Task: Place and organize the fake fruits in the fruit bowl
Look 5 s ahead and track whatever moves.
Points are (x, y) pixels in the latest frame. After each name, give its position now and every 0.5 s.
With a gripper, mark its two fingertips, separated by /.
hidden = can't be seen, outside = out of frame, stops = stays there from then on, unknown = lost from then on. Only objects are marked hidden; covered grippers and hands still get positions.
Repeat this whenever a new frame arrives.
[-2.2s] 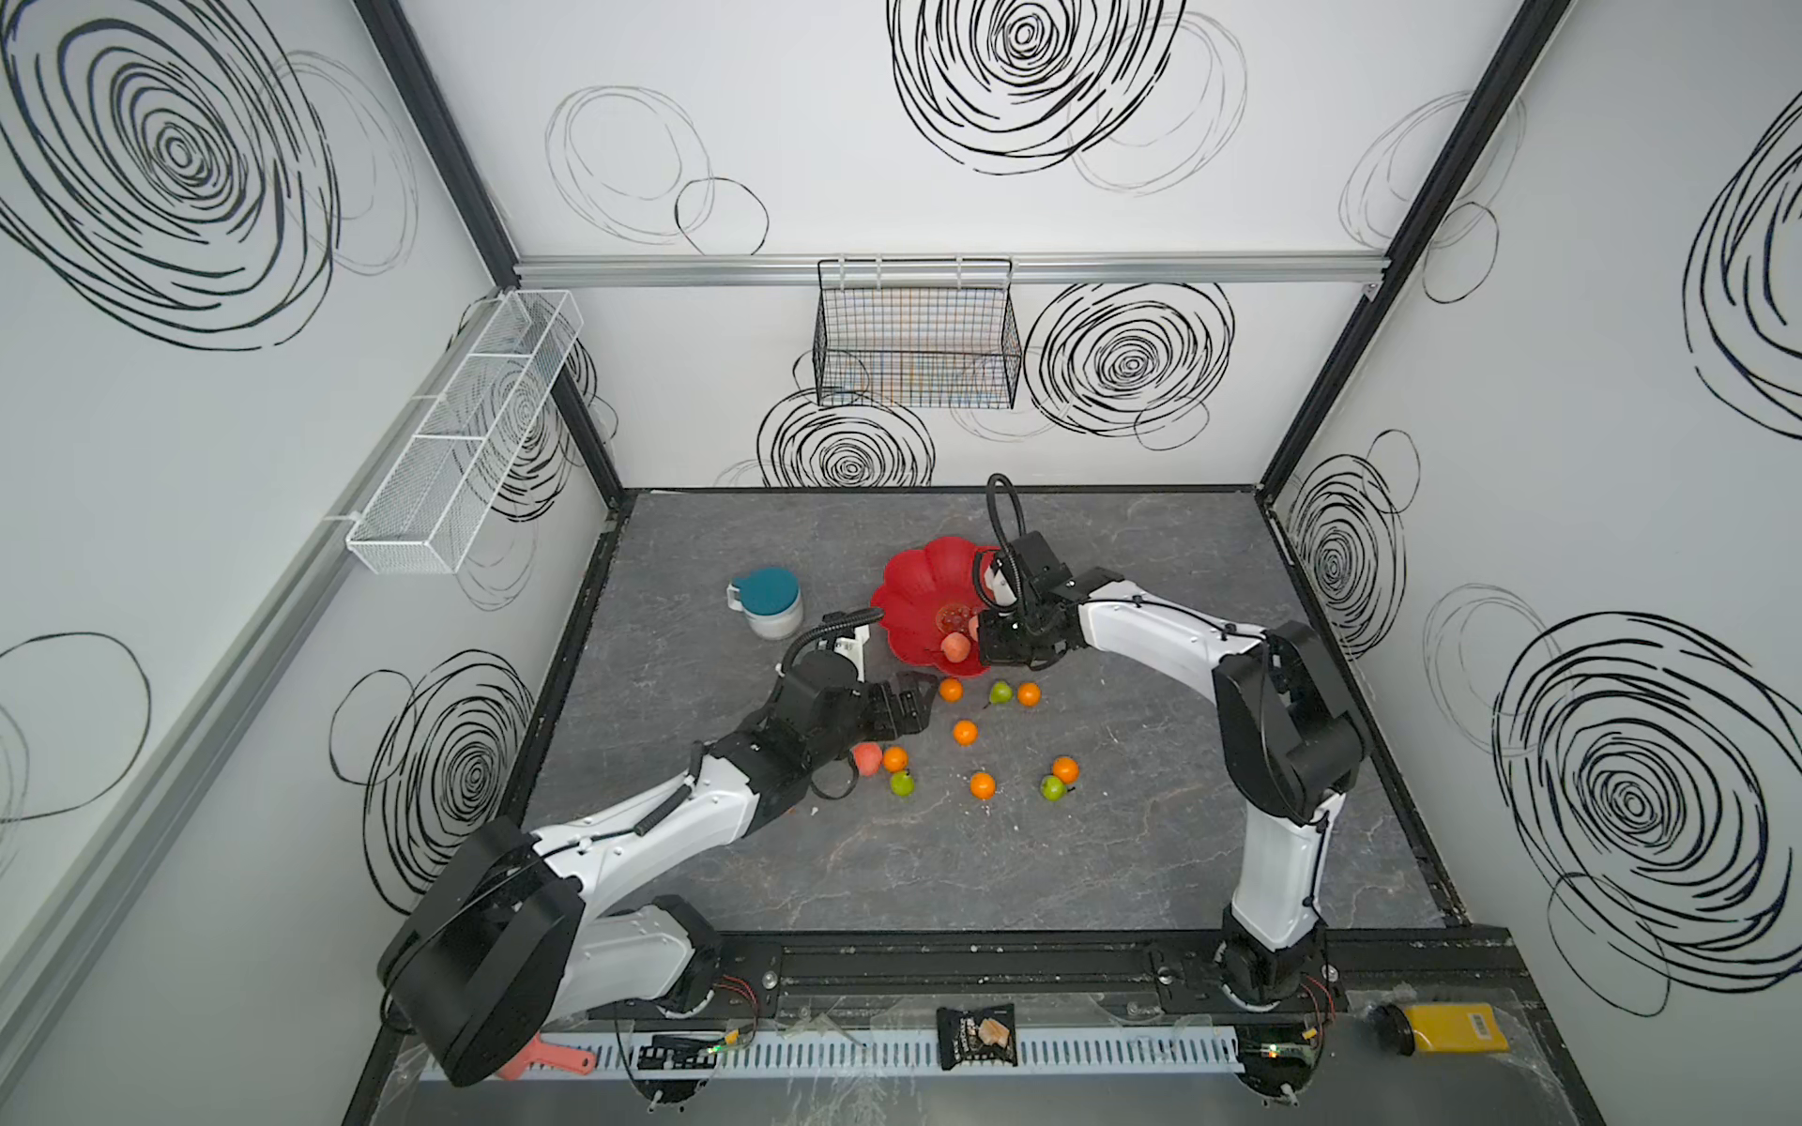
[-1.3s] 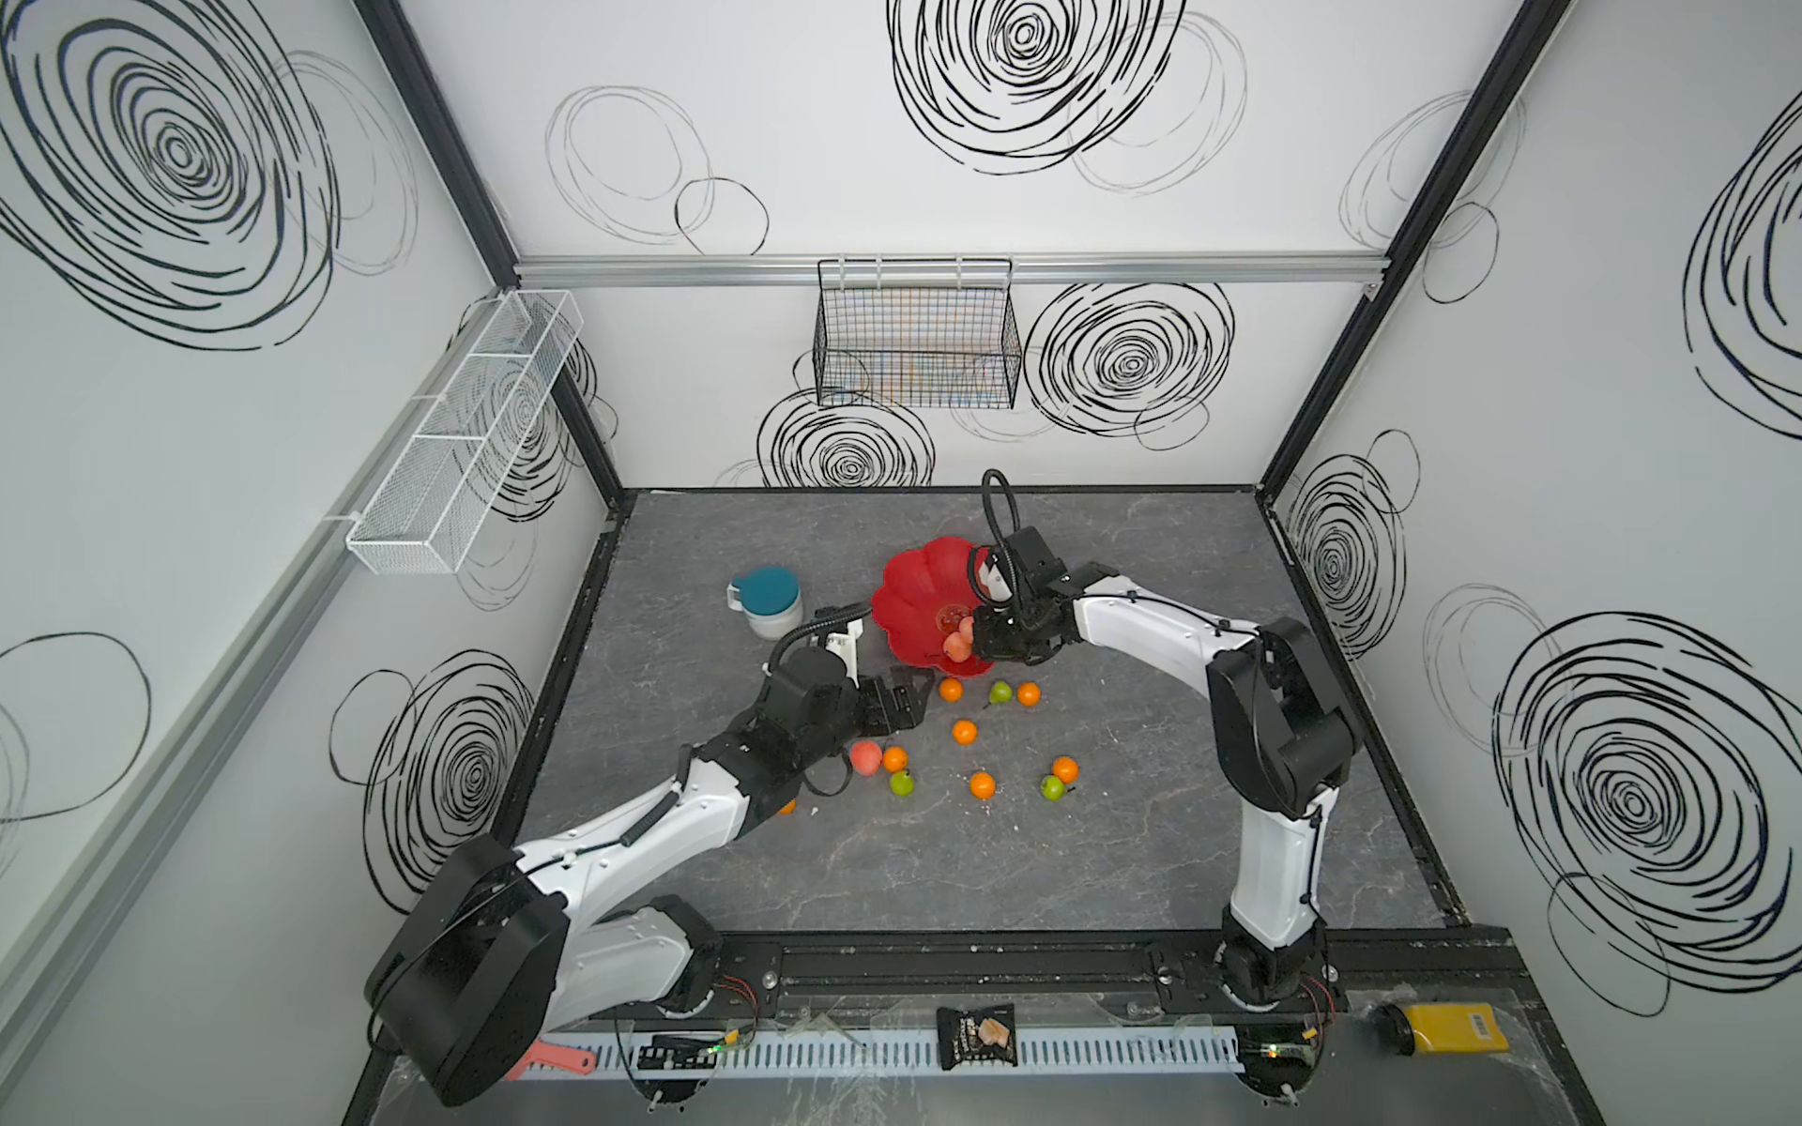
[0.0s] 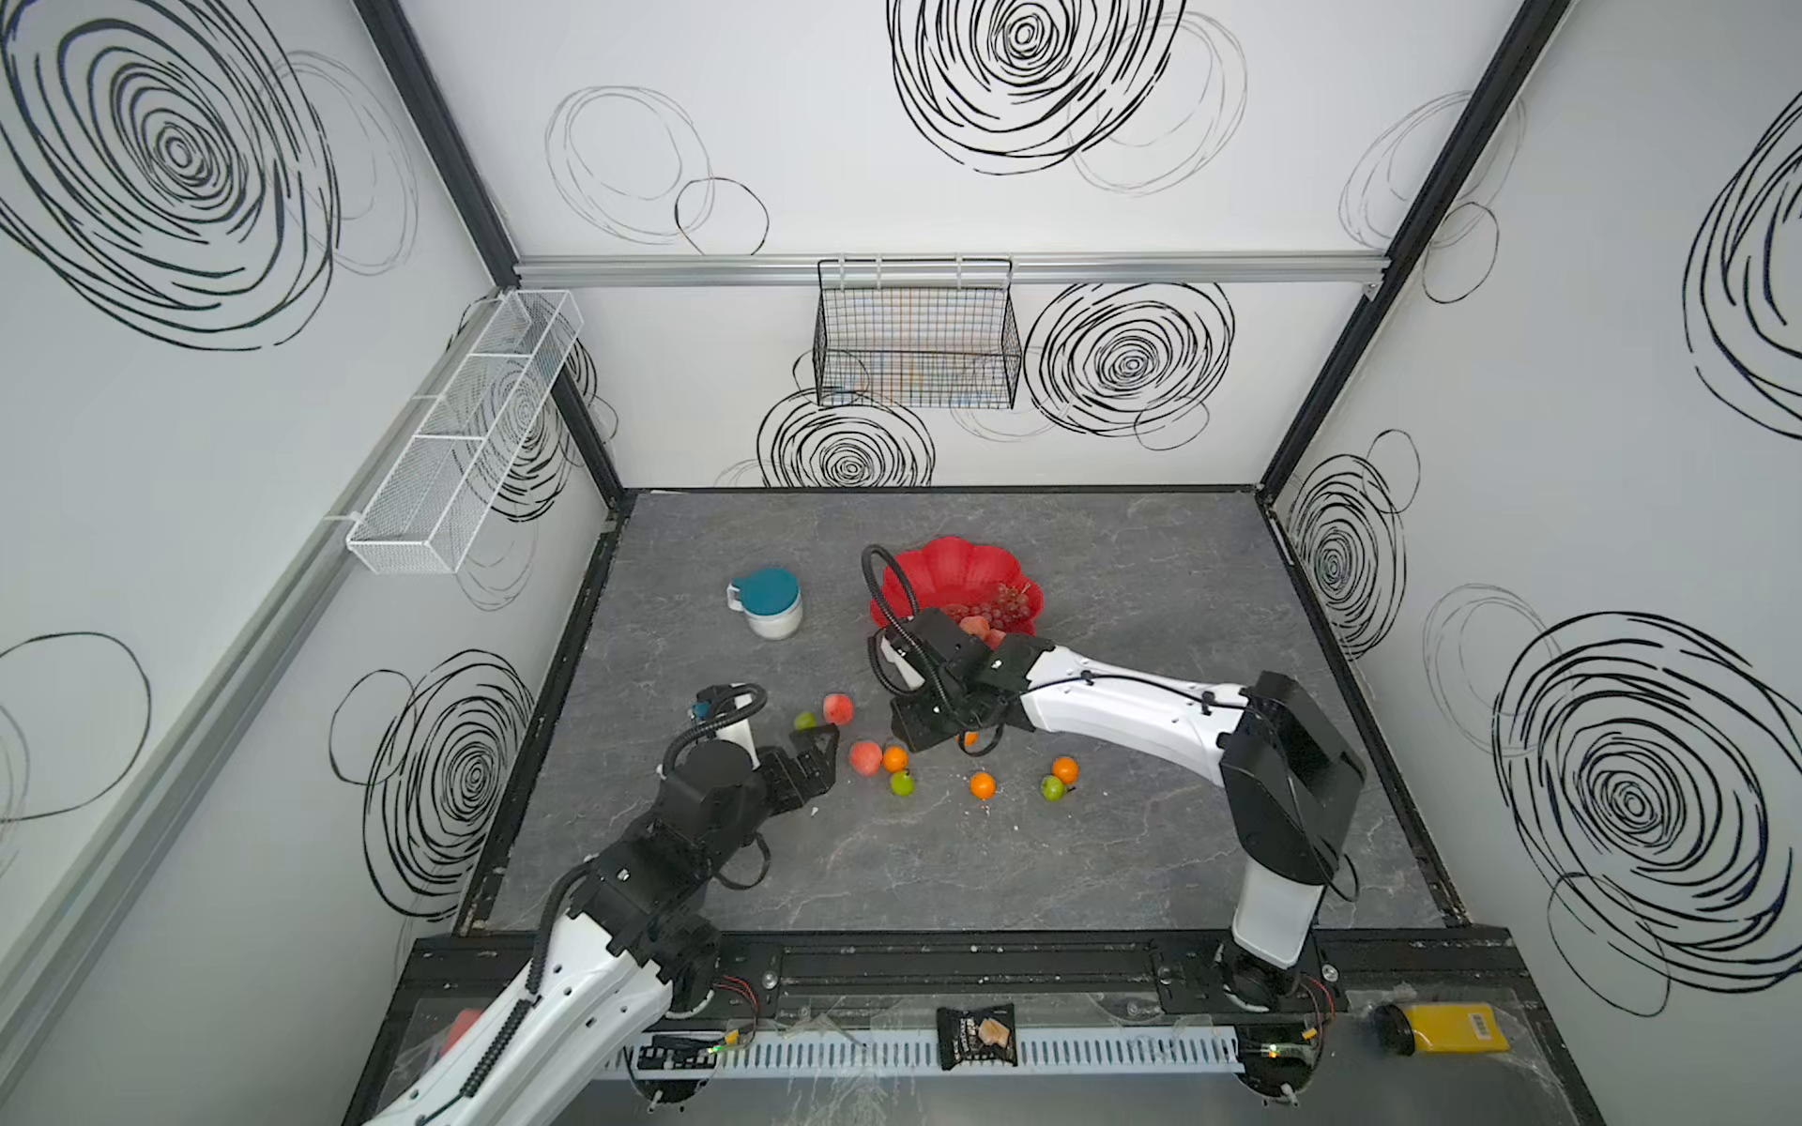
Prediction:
robot's left gripper: (784, 753)/(838, 734) (748, 762)/(792, 723) (749, 768)/(788, 725) (751, 770)/(790, 727) (753, 766)/(792, 723) (768, 756)/(809, 717) (830, 734)/(880, 711) (828, 715)/(879, 692) (817, 709)/(867, 685) stops
robot's right gripper: (883, 730)/(902, 721) (836, 749)/(861, 733) (831, 766)/(866, 738) (833, 769)/(864, 745) (838, 766)/(862, 747) (848, 745)/(871, 728) (925, 659)/(949, 653) (919, 645)/(942, 640) (909, 645)/(934, 639) (907, 648)/(938, 640) (909, 623)/(944, 614)

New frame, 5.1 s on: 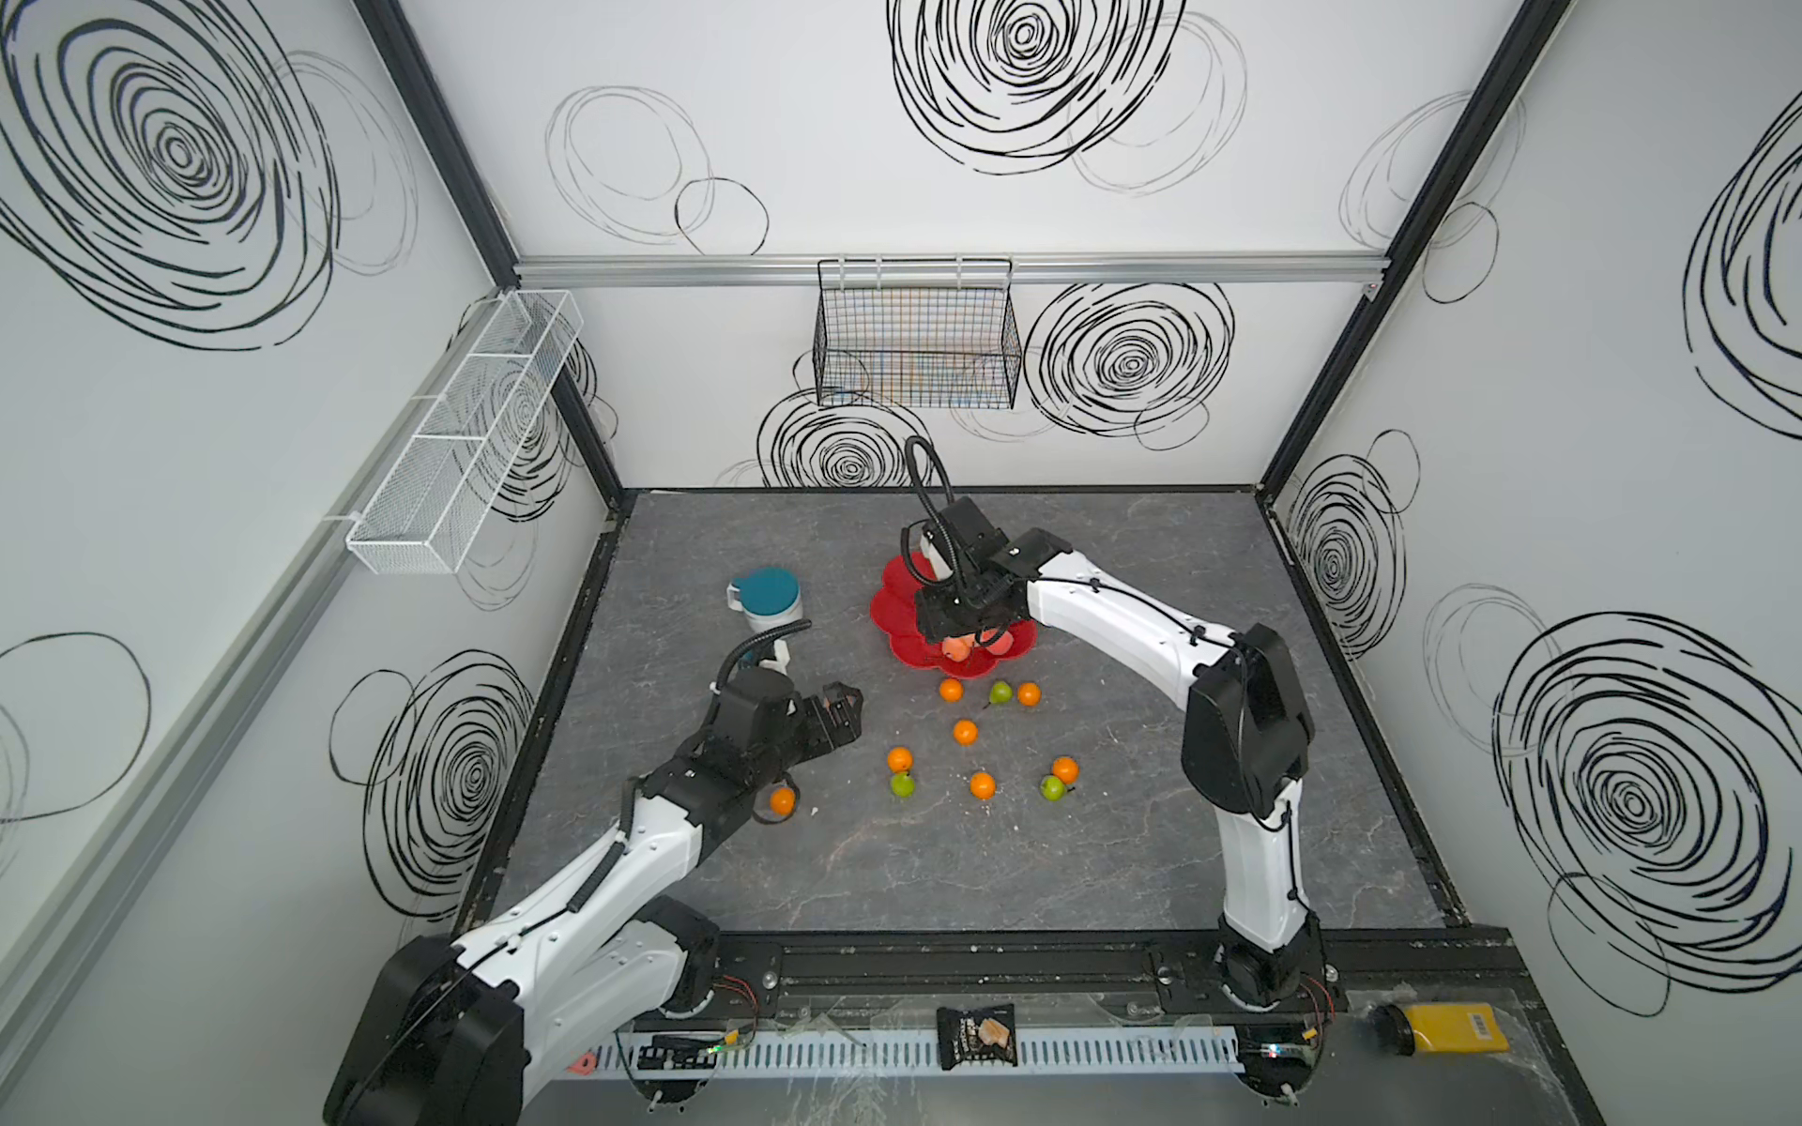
robot's left gripper: (807, 718)/(864, 698) (821, 691)/(866, 687) (826, 694)/(869, 695) (826, 696)/(868, 698) (828, 703)/(863, 706) (832, 705)/(858, 707) (848, 686)/(874, 689) (905, 629)/(930, 633) (925, 631)/(948, 635) stops
robot's right gripper: (914, 622)/(949, 614) (973, 644)/(1007, 637) (1040, 657)/(1075, 651) (1046, 664)/(1079, 659) (1044, 665)/(1078, 660) (1043, 668)/(1077, 663) (1046, 665)/(1080, 662) stops

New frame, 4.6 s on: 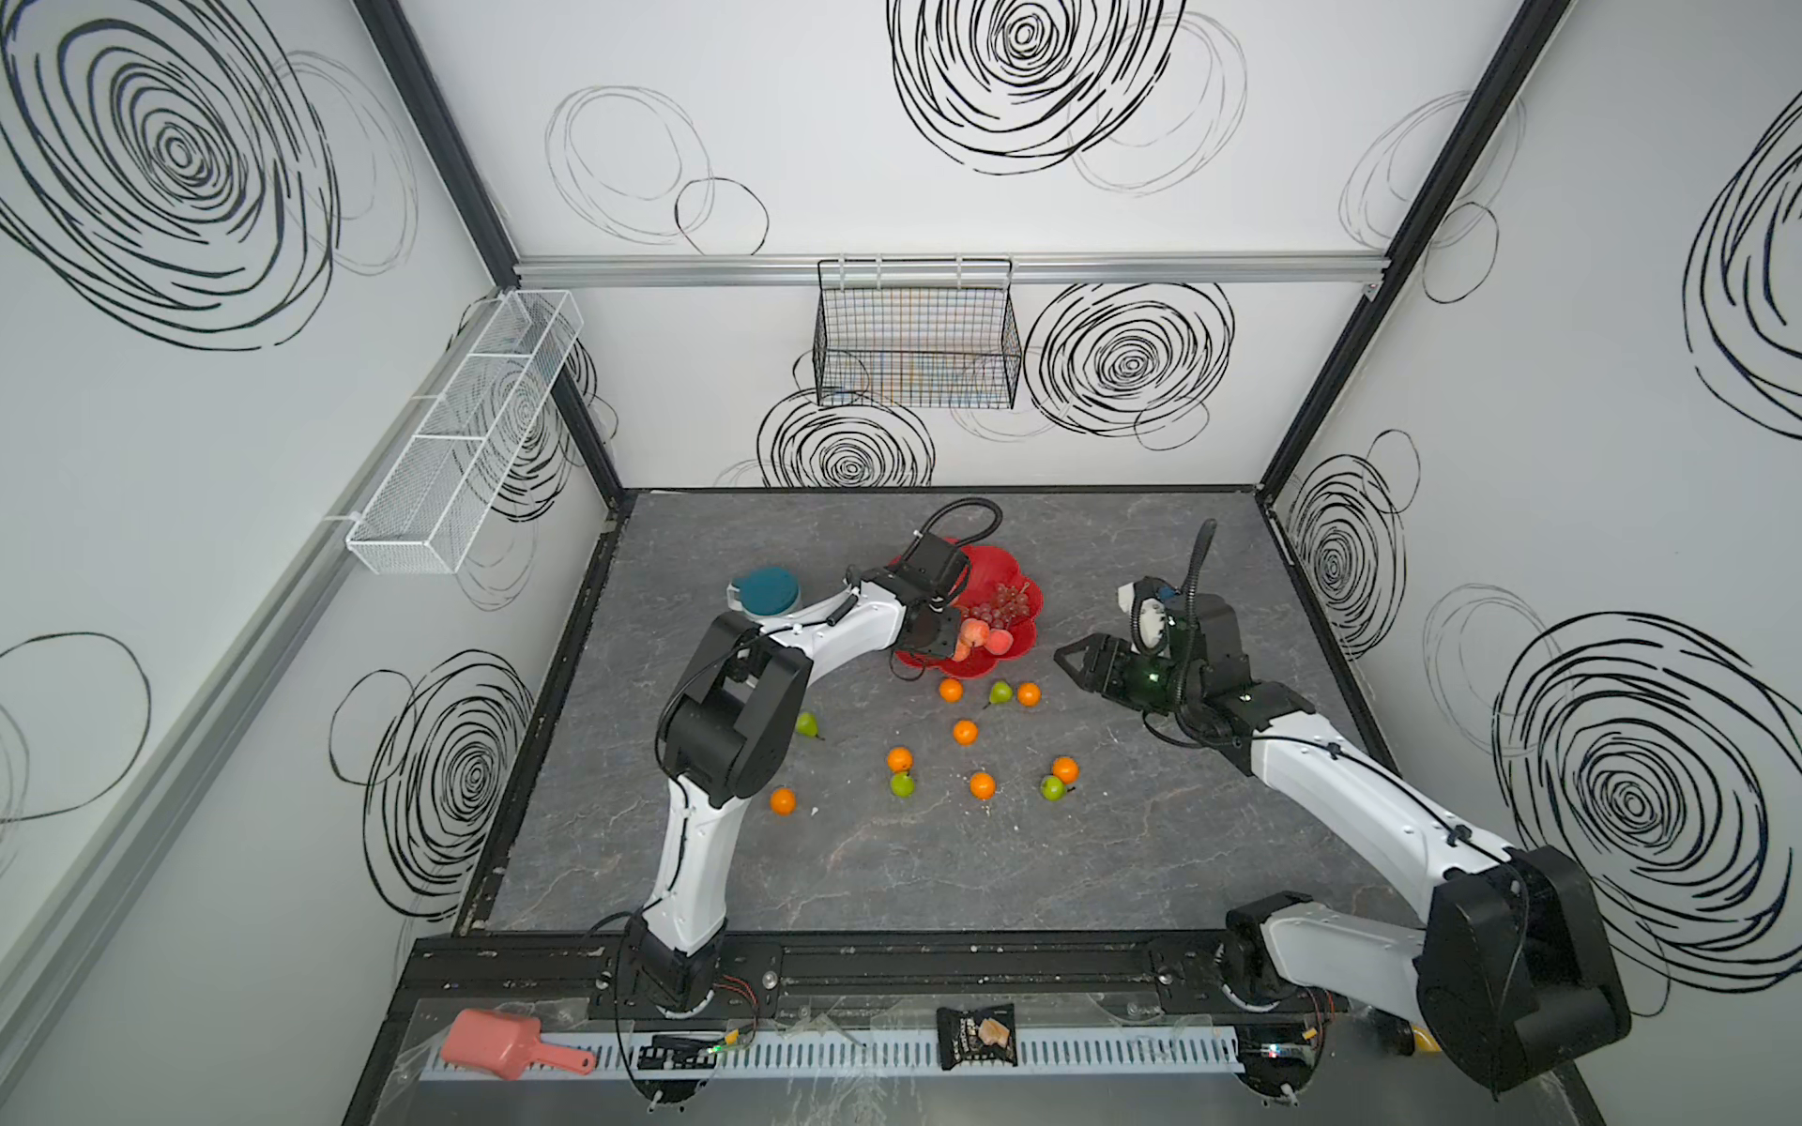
robot's left gripper: (925, 631)/(948, 635) (926, 629)/(955, 635) (924, 629)/(956, 635) (926, 633)/(962, 641) (916, 731)/(952, 743) (936, 778)/(970, 792) (931, 772)/(966, 785) (927, 769)/(962, 782) (927, 770)/(962, 783) (922, 765)/(957, 776) (888, 727)/(930, 733)
robot's right gripper: (1054, 657)/(1080, 667) (1055, 656)/(1081, 666) (1058, 657)/(1085, 667) (1034, 708)/(1067, 710) (1023, 771)/(1059, 769) (1021, 792)/(1057, 788) (1023, 794)/(1058, 788) (1022, 798)/(1054, 792) (1023, 793)/(1049, 788) (1023, 789)/(1046, 784) (1019, 731)/(1042, 730)

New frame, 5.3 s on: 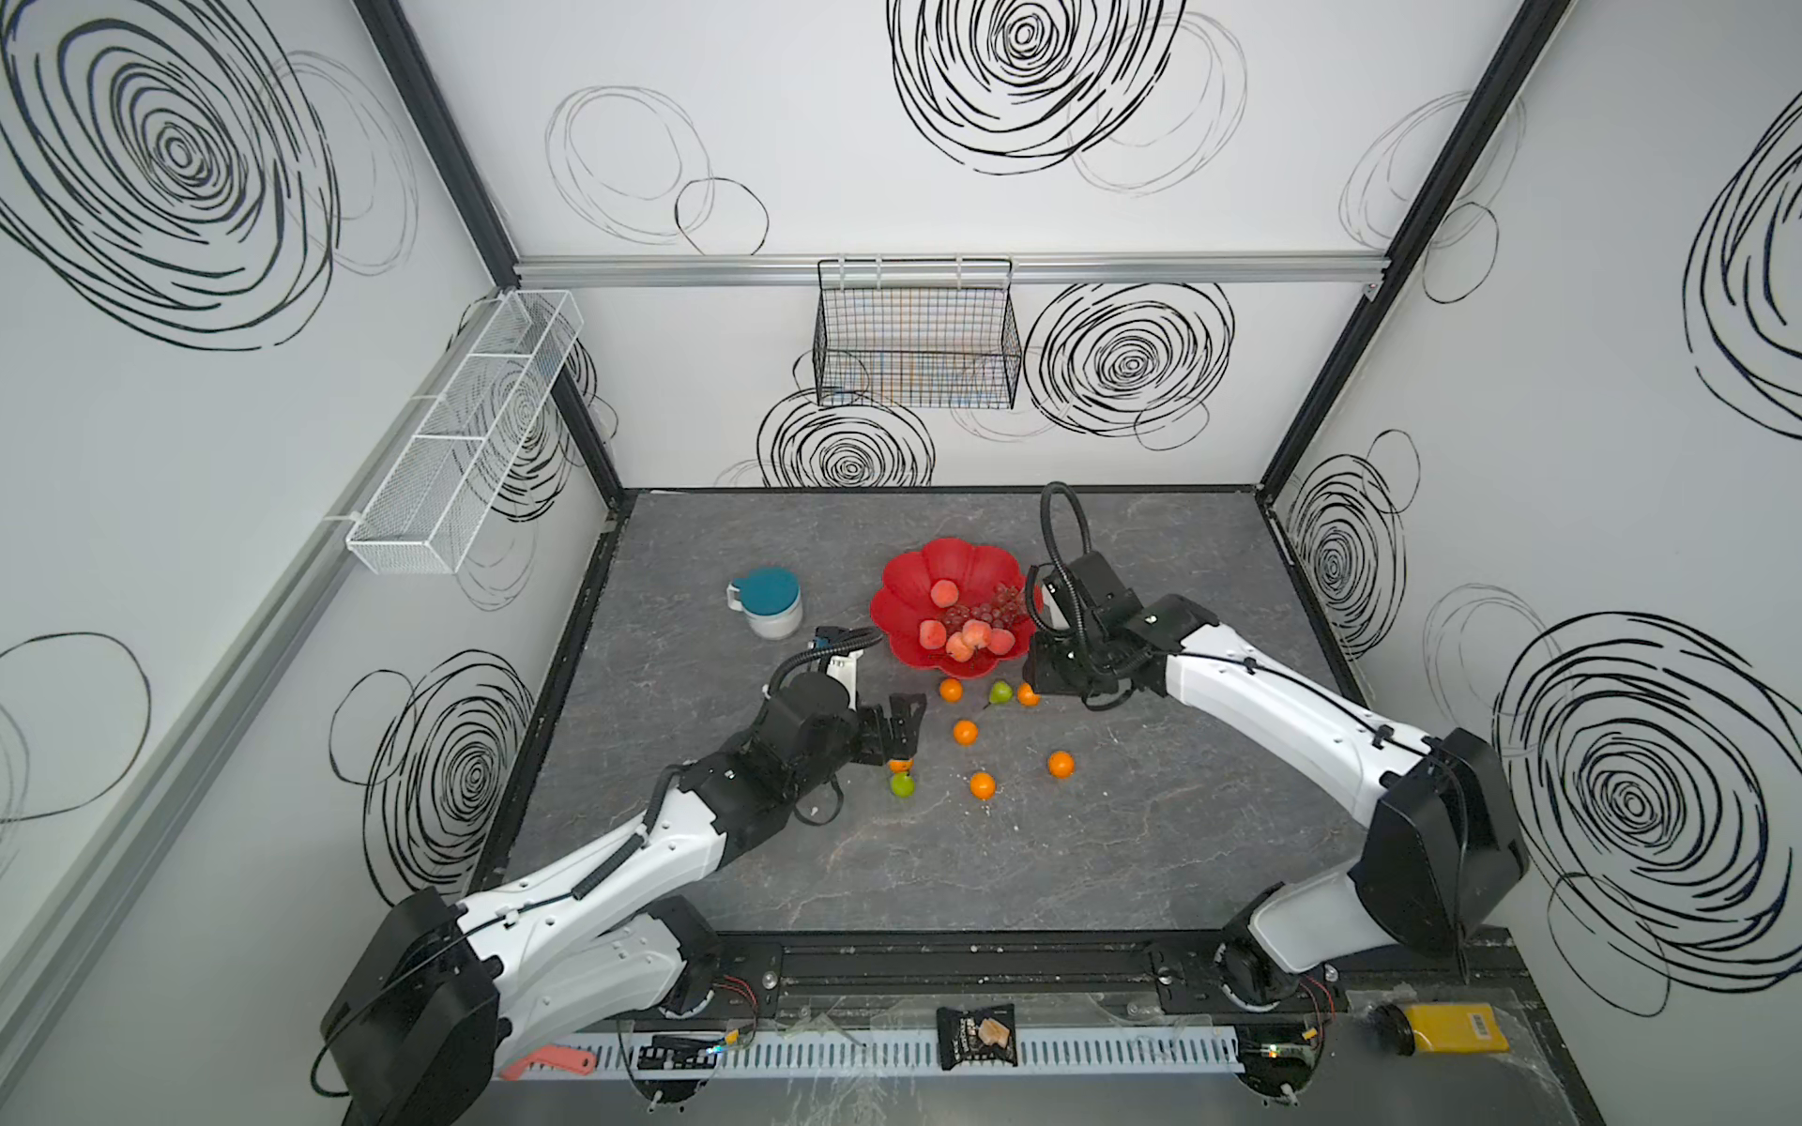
robot's left gripper: (864, 696)/(926, 701) (816, 665)/(881, 655) (773, 680)/(830, 657) (795, 677)/(849, 660) (805, 684)/(861, 669) (836, 691)/(896, 688) (811, 722)/(863, 718) (774, 733)/(819, 721) (792, 724)/(828, 713) (799, 725)/(829, 717) (808, 720)/(828, 714)
robot's right gripper: (1020, 672)/(1042, 674) (974, 632)/(996, 632) (898, 619)/(917, 618) (888, 614)/(906, 614) (883, 611)/(907, 612) (916, 601)/(942, 601) (975, 678)/(1002, 675) (958, 698)/(986, 691) (967, 704)/(995, 697) stops

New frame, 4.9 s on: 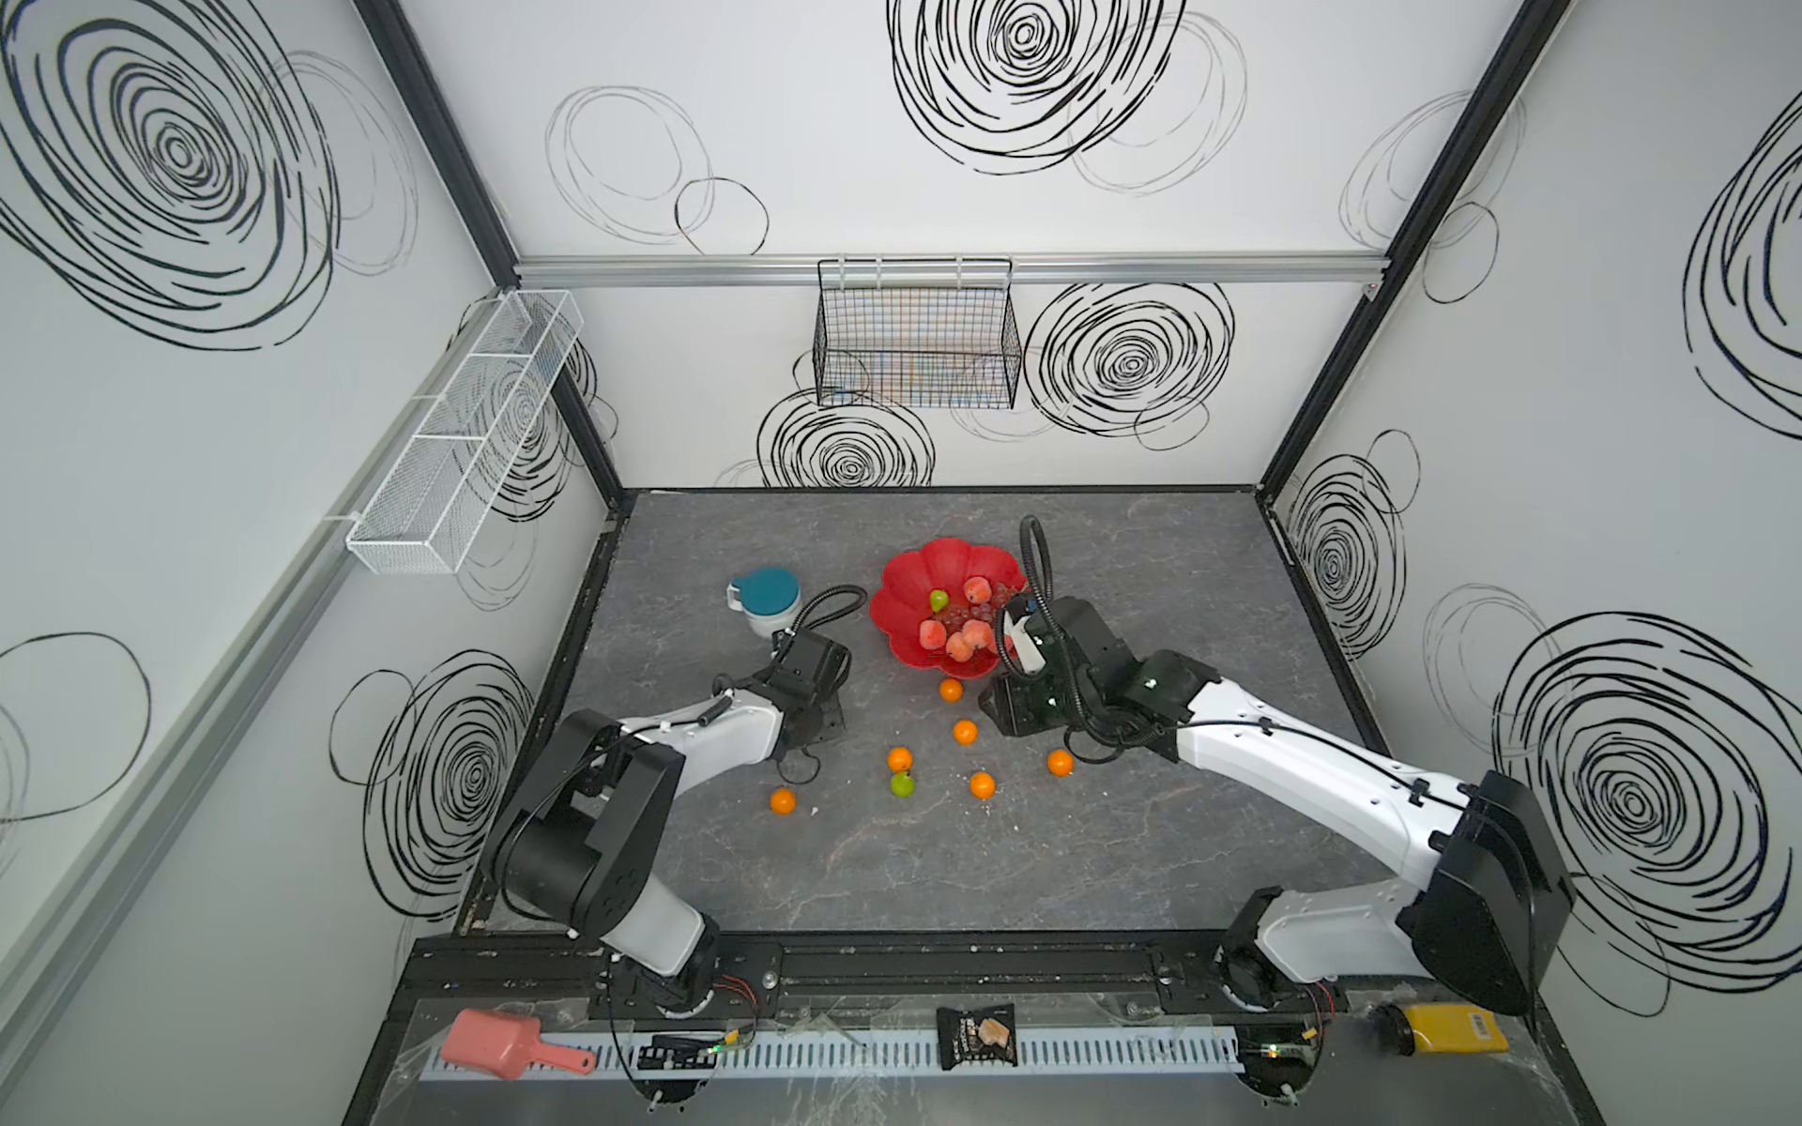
red flower-shaped bowl: (955, 605) (955, 605) (955, 605) (955, 605) (955, 605) (955, 605) (955, 605) (955, 605) (952, 606) (938, 611) (898, 636)
pink peach: (977, 591) (977, 591) (977, 591) (977, 591) (977, 591) (977, 591) (977, 591) (977, 591) (973, 591) (956, 591) (894, 619)
pink peach: (932, 636) (932, 636) (932, 636) (932, 636) (932, 636) (932, 636) (932, 636) (932, 636) (930, 637) (919, 642) (881, 674)
pink peach: (960, 647) (960, 647) (960, 647) (960, 647) (960, 647) (960, 647) (960, 647) (960, 647) (958, 648) (947, 650) (911, 678)
pink peach: (974, 631) (974, 631) (974, 631) (974, 631) (974, 631) (974, 631) (974, 631) (974, 631) (972, 631) (961, 636) (925, 664)
pink peach: (1000, 642) (1000, 642) (1000, 642) (1000, 642) (1000, 642) (1000, 642) (1000, 642) (1000, 642) (997, 642) (986, 642) (951, 665)
bunch of red grapes: (988, 611) (988, 611) (988, 611) (988, 611) (988, 611) (988, 611) (988, 611) (988, 611) (986, 611) (975, 611) (930, 636)
small green fruit: (938, 600) (938, 600) (940, 602) (940, 602) (940, 602) (943, 602) (943, 602) (943, 602) (940, 603) (925, 605) (872, 638)
small green fruit: hidden hidden hidden hidden hidden hidden hidden hidden (921, 617) (907, 622) (865, 657)
robot's left gripper: (807, 721)/(828, 715) (825, 703)/(844, 699) (872, 626)/(890, 622) (901, 592)/(918, 590) (909, 598)/(926, 597) (904, 598)/(929, 596) (881, 608)/(913, 606) (856, 657)/(892, 656) (840, 665)/(874, 662) (826, 667)/(860, 663) (818, 676)/(852, 671)
robot's right gripper: (974, 700)/(1003, 694) (1005, 692)/(1034, 690) (1047, 681)/(1073, 686) (1044, 674)/(1069, 681) (1047, 676)/(1071, 683) (1048, 674)/(1072, 682) (1045, 662)/(1069, 671) (1027, 631)/(1046, 641) (1019, 633)/(1031, 639) (1007, 633)/(1010, 634) (965, 647)/(968, 648)

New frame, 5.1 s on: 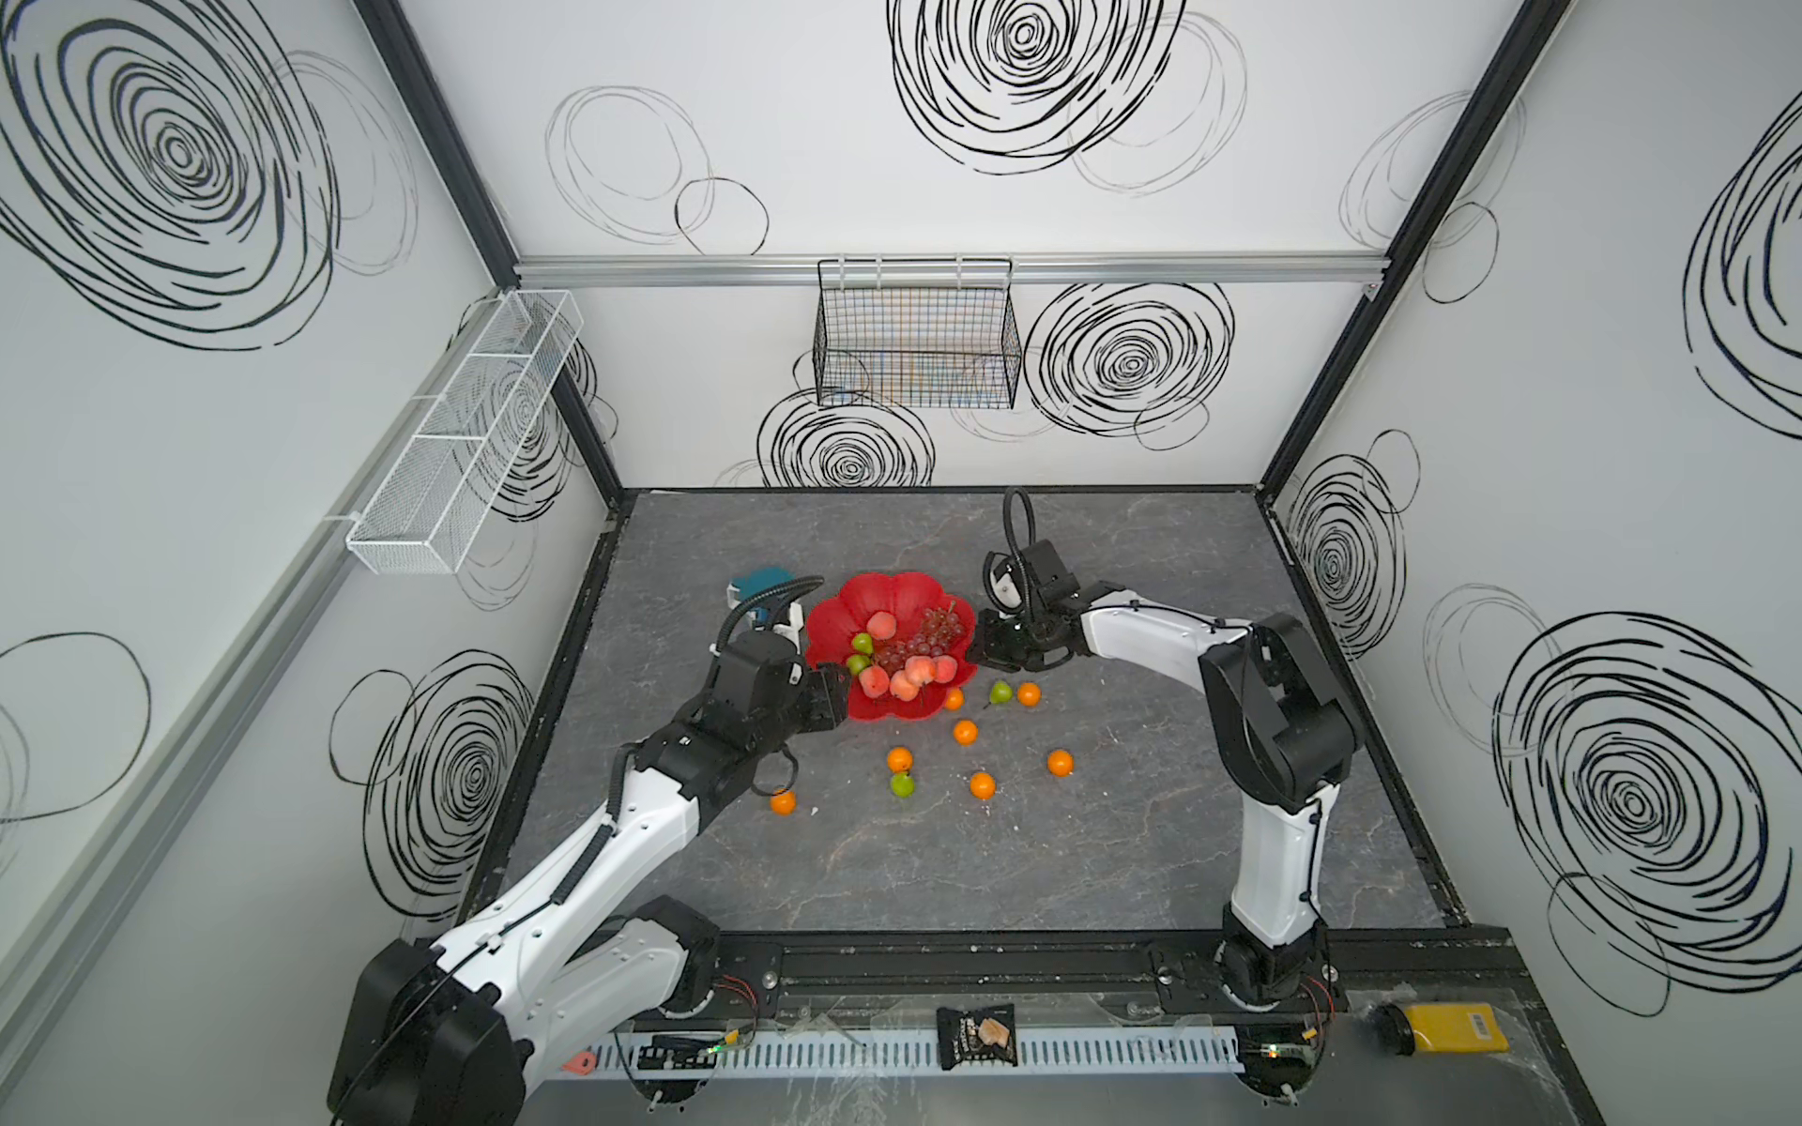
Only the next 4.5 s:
robot's left gripper: (817, 679)/(851, 675) (815, 687)/(849, 682) (805, 698)/(844, 691) (811, 704)/(852, 699) (890, 720)/(929, 723) (896, 718)/(935, 721) (896, 718)/(935, 721) (895, 720)/(934, 722) (875, 708)/(914, 708) (821, 709)/(860, 700)
robot's right gripper: (964, 655)/(967, 655) (992, 675)/(995, 676) (978, 667)/(983, 668) (975, 663)/(991, 666) (993, 694)/(1014, 694) (986, 694)/(1007, 693) (982, 691)/(1006, 690) (977, 696)/(1001, 694) (988, 694)/(1008, 692) (974, 686)/(995, 684)

